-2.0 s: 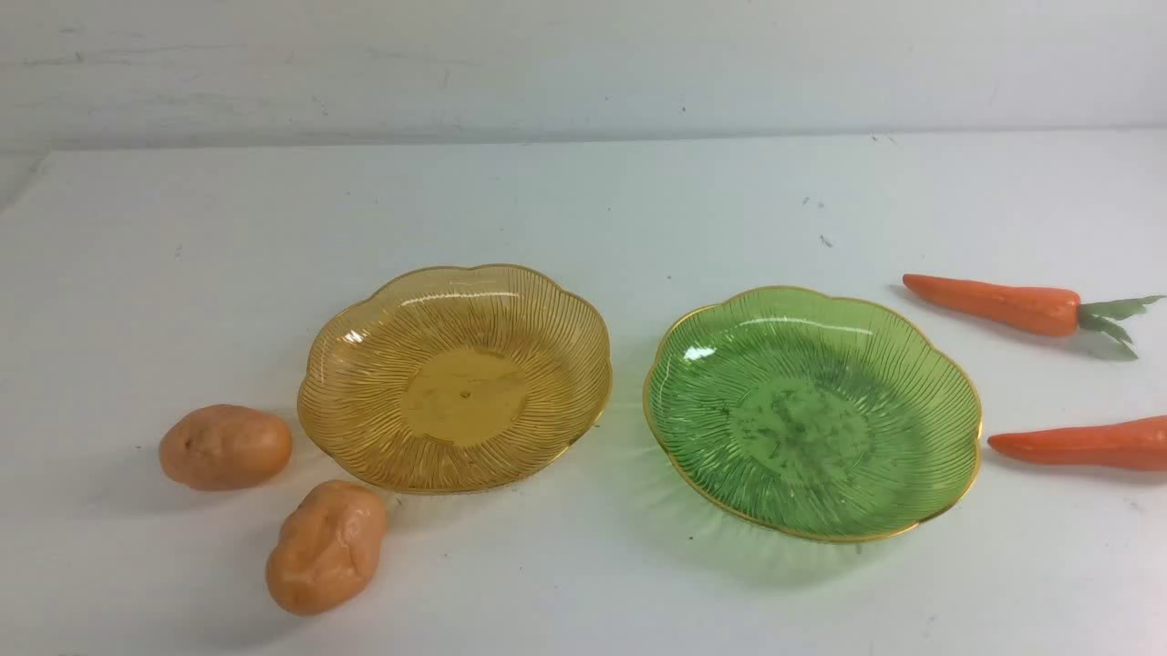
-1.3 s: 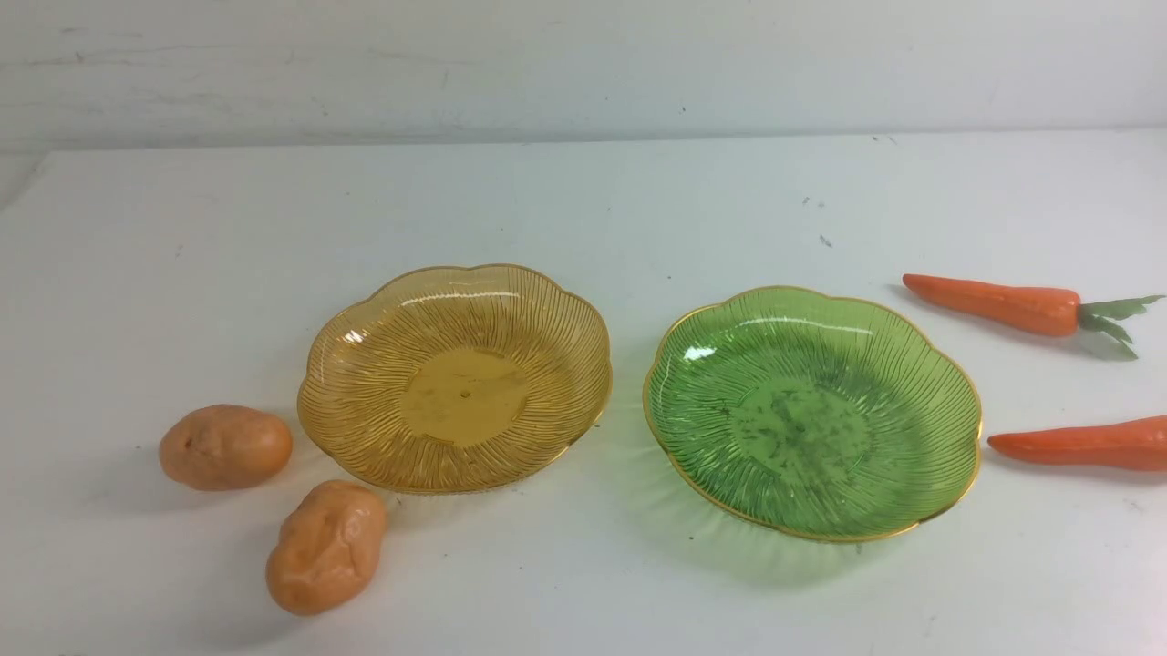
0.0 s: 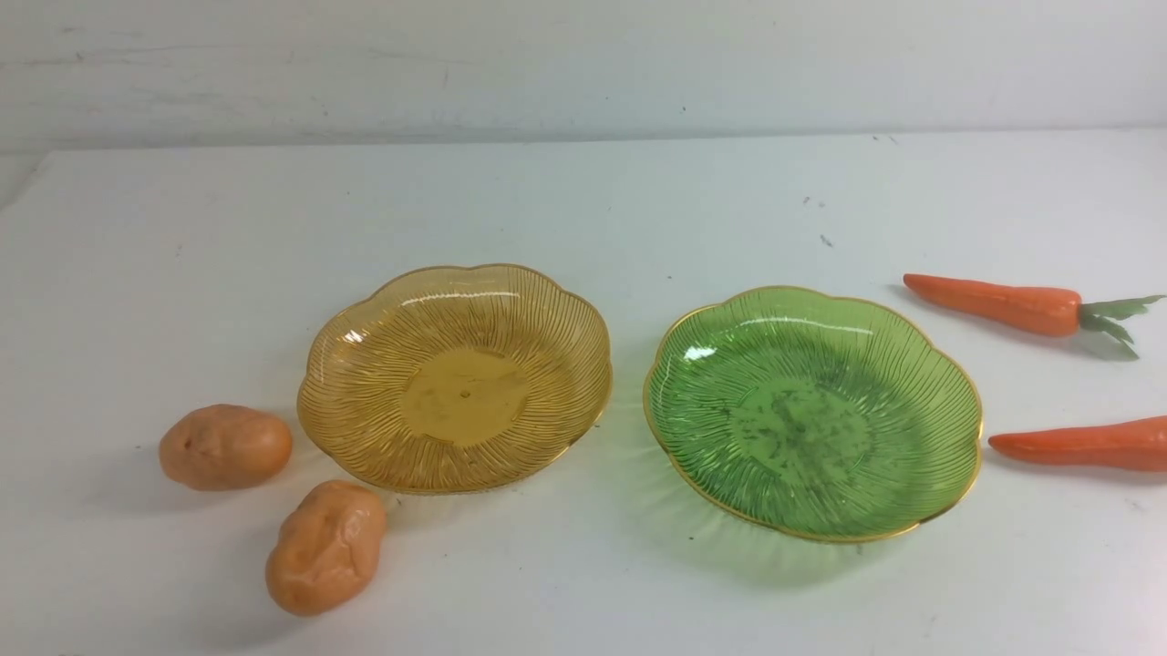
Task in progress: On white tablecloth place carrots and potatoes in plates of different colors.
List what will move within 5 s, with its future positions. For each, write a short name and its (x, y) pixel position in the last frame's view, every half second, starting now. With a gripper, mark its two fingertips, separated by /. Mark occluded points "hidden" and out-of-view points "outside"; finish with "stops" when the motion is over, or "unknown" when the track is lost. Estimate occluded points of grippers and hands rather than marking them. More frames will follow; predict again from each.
orange carrot with leaves: (1109, 445) (1109, 445) (1109, 445) (1109, 445) (1090, 442) (999, 429) (908, 415) (827, 408) (793, 421) stops
robot's right gripper: outside outside (1138, 393)/(1139, 393) (1091, 444)/(1127, 408) (1116, 484)/(1142, 426) (1106, 449)/(1126, 421) (923, 296)/(958, 287) (816, 372)/(876, 350) (985, 232)/(1009, 222) (992, 286)/(1056, 260) (956, 316)/(1026, 282)

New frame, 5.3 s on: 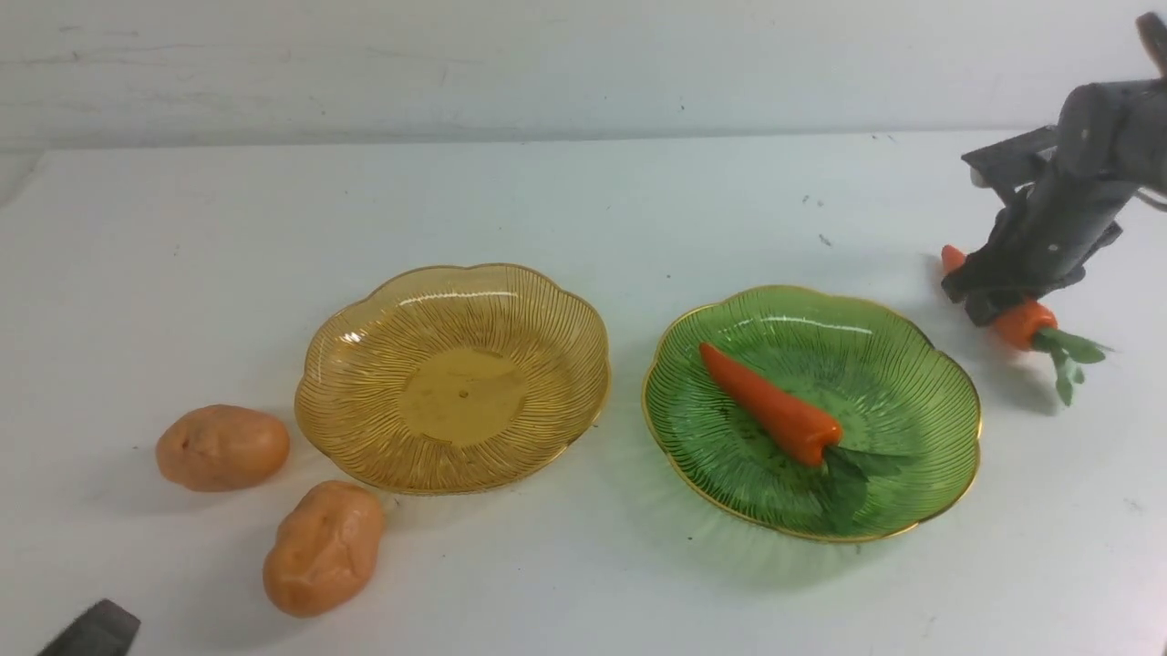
orange carrot with leaves: (1018, 317) (957, 331) (882, 379) (853, 405) stops
brown potato: (326, 547) (326, 547) (326, 547) (326, 547) (327, 547) (328, 548) (330, 552) (322, 428) (389, 363) (468, 366) (484, 363)
robot's left gripper: (108, 636)/(108, 635) (125, 520)/(125, 520) (142, 536)/(170, 532) (193, 549)/(280, 539) (255, 544)/(347, 562) (296, 517)/(388, 536) (317, 527)/(392, 541) (277, 481)/(339, 492) (395, 335)/(452, 342) (404, 311)/(480, 319) (321, 200)/(342, 207)
robot's right gripper: (972, 320)/(1003, 309) (940, 154)/(978, 153) (828, 380)/(896, 357) (818, 333)/(893, 318) (930, 284)/(1000, 272) (986, 335)/(1059, 320) stops

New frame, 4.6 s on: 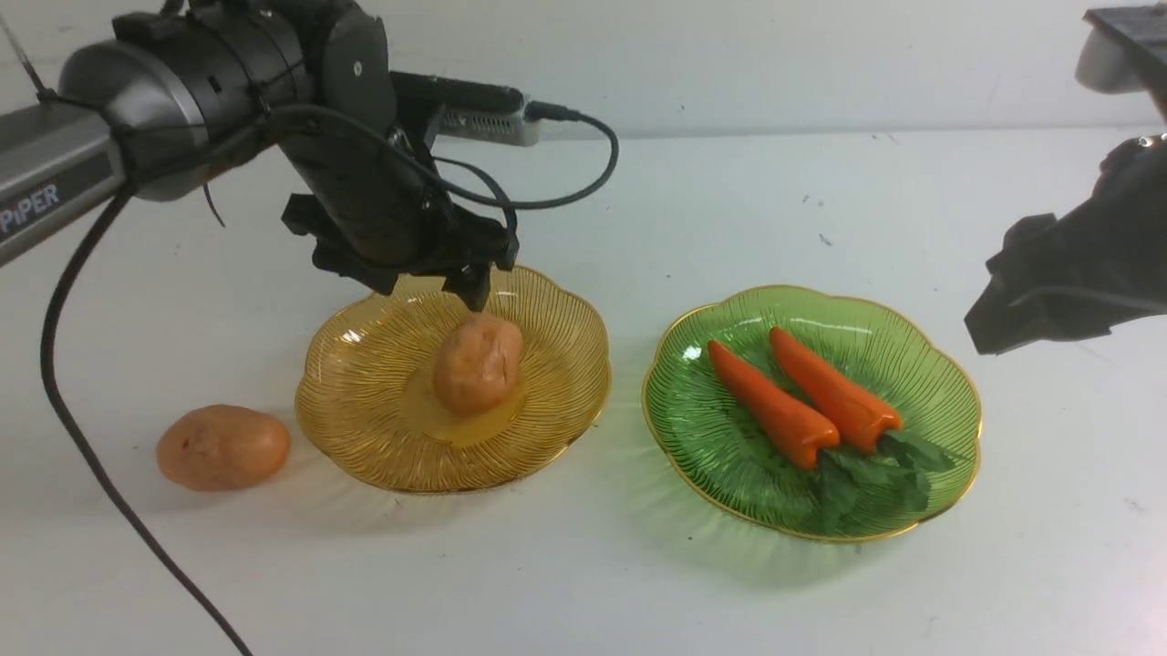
brown potato: (224, 446) (224, 446) (224, 446) (224, 446) (227, 452) (213, 317) (252, 317) (304, 360) (356, 403) (366, 412) (365, 413)
robot's left gripper: (398, 286)/(476, 294) (276, 218)/(282, 221) (192, 425)/(204, 427) (170, 369)/(230, 421) (209, 435)/(250, 481) (158, 367)/(201, 394) (351, 354)/(401, 370) (331, 364)/(398, 393) (340, 206)/(348, 208) (323, 163)/(323, 163) (323, 163)/(323, 163)
robot's right gripper: (982, 335)/(1055, 321) (982, 335)/(1055, 320) (973, 336)/(1045, 323) (963, 337)/(1034, 325) (960, 337)/(1031, 325) (960, 337)/(1030, 325) (955, 337)/(1025, 326) (950, 329)/(1020, 318) (1047, 299)/(1072, 293) outside outside

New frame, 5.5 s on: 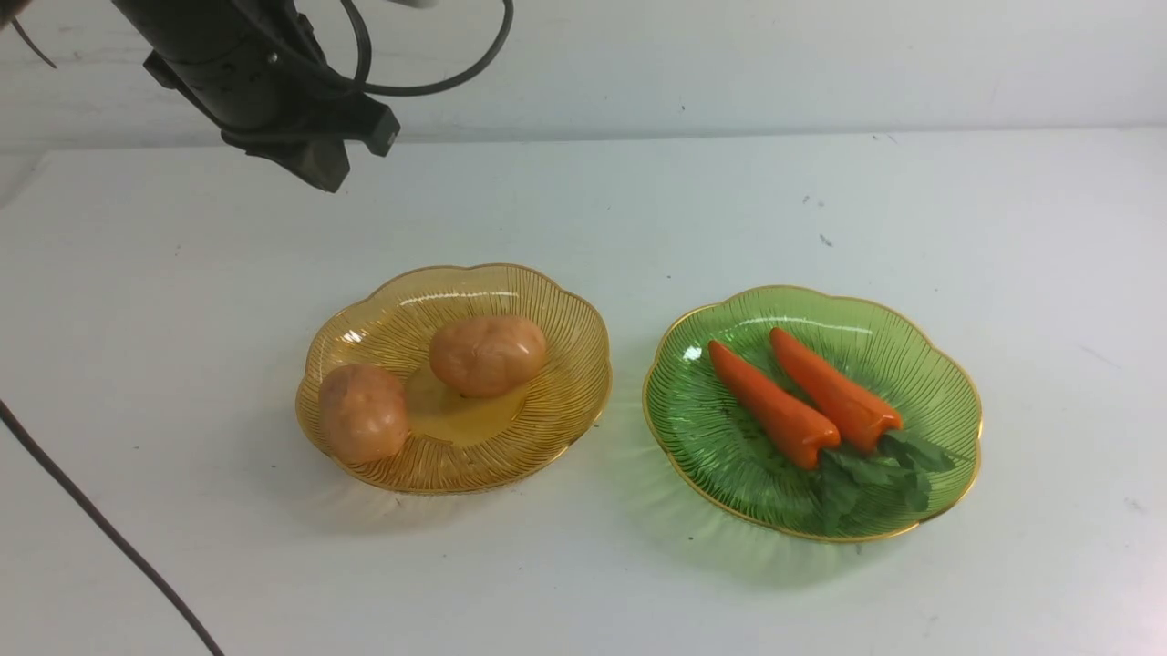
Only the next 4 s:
robot's left gripper: (323, 163)/(323, 163) (318, 152)/(318, 152) (235, 144)/(235, 144) (78, 393)/(79, 393) (65, 459)/(66, 459) (113, 599)/(114, 599) outside outside outside

